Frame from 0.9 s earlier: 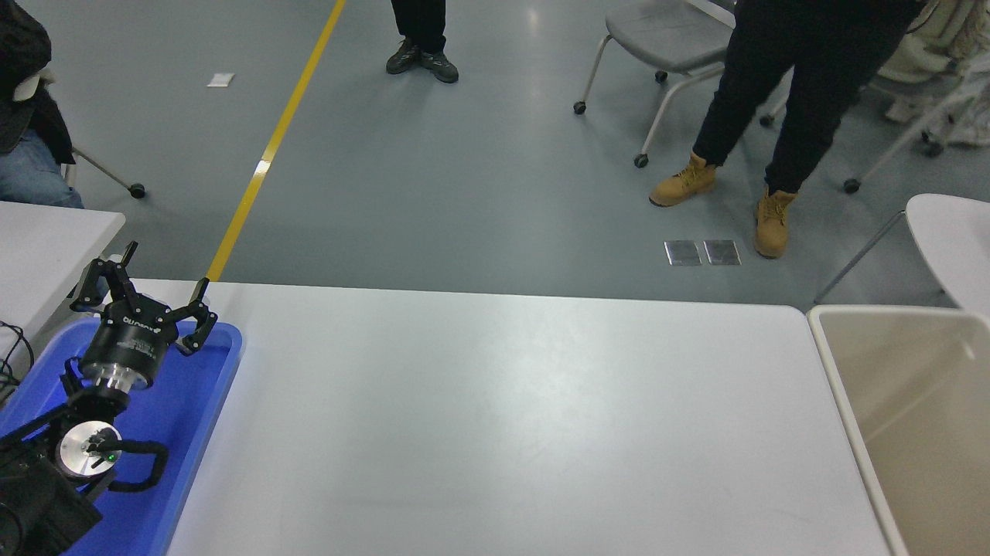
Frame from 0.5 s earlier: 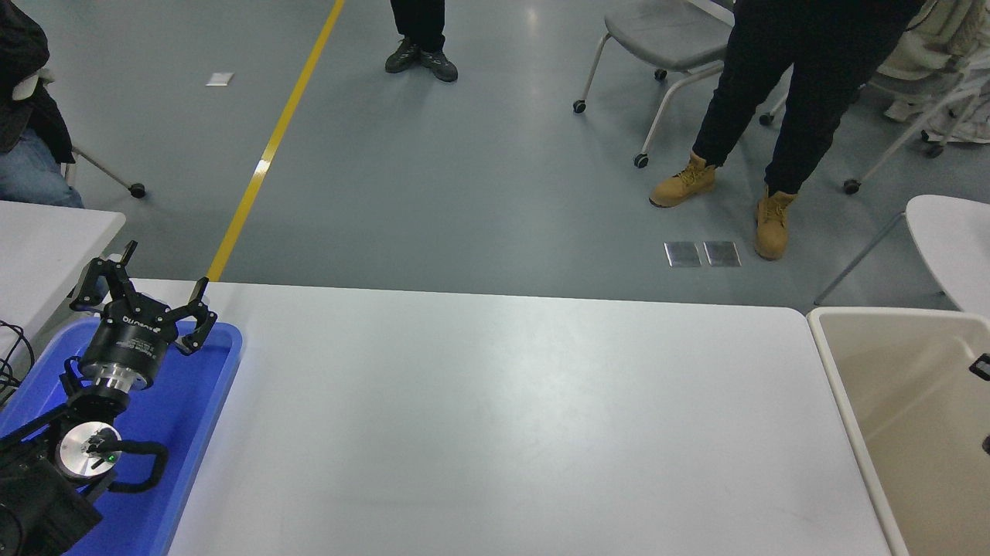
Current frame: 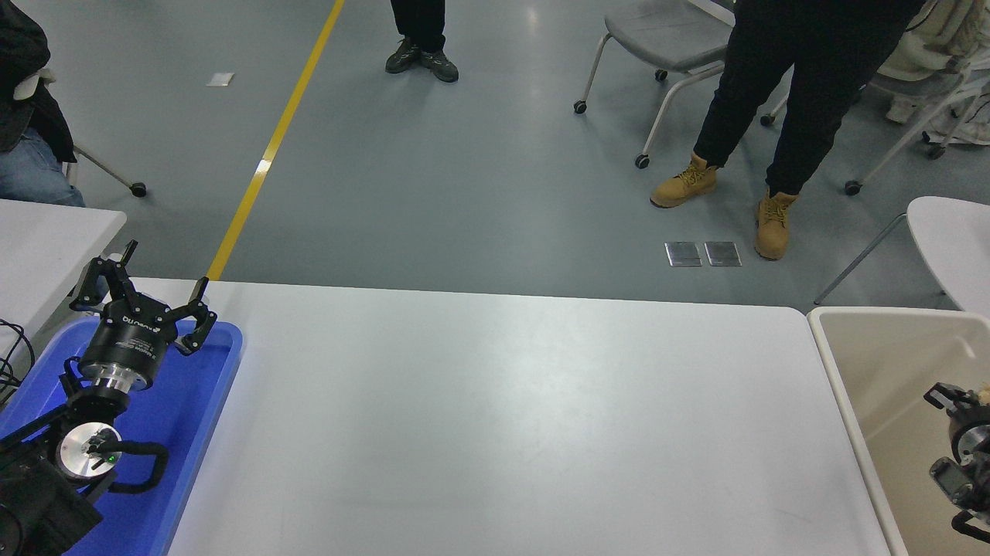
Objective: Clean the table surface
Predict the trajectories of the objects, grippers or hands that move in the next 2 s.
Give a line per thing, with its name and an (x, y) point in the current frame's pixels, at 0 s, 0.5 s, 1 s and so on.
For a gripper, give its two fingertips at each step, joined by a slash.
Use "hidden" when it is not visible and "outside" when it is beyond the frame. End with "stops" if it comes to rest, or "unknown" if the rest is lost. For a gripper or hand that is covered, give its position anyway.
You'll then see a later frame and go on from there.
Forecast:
crumpled brown paper: (976, 405) (956, 411) hidden hidden hidden
robot's right gripper: (964, 391)/(976, 399) (934, 375)/outside outside (966, 280)/(963, 341) (823, 247)/(796, 302)

